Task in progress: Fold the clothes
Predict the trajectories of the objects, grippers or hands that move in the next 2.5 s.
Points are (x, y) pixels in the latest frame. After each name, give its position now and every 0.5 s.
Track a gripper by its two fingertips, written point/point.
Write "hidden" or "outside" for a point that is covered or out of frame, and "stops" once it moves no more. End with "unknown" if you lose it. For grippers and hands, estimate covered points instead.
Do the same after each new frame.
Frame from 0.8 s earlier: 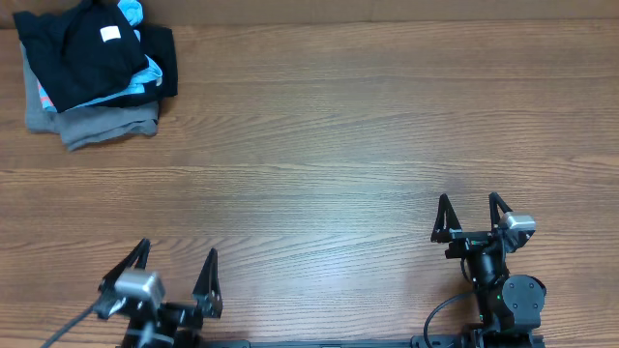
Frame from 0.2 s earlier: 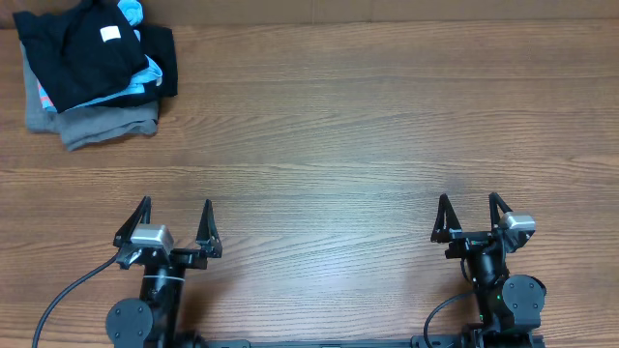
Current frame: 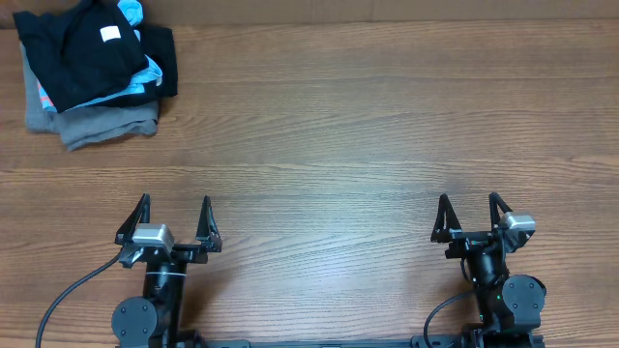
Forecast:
robot's left gripper: (149, 196)/(205, 196) (149, 200)/(202, 196) (151, 209)/(202, 202) stops

